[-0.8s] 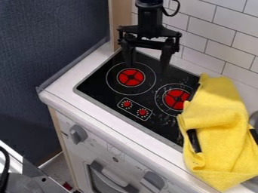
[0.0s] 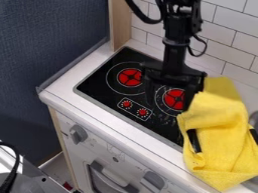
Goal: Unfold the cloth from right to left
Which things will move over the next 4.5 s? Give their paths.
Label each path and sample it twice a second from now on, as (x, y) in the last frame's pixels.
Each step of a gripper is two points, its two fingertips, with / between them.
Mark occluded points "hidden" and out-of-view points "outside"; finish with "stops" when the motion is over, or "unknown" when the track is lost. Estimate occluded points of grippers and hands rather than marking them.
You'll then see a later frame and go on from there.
yellow cloth: (219, 134) (219, 134) (219, 134) (217, 132) (205, 123) (191, 112) (172, 96) (153, 88) (148, 87) (147, 87)
black robot gripper: (150, 105)/(185, 111) (176, 130)/(214, 135) (177, 147)/(214, 152) (174, 144)/(207, 149) (157, 122)/(186, 128) (138, 101)/(164, 107) (111, 84)/(137, 90) (84, 78)/(109, 85) (74, 63)/(100, 70) (75, 45)/(104, 52)

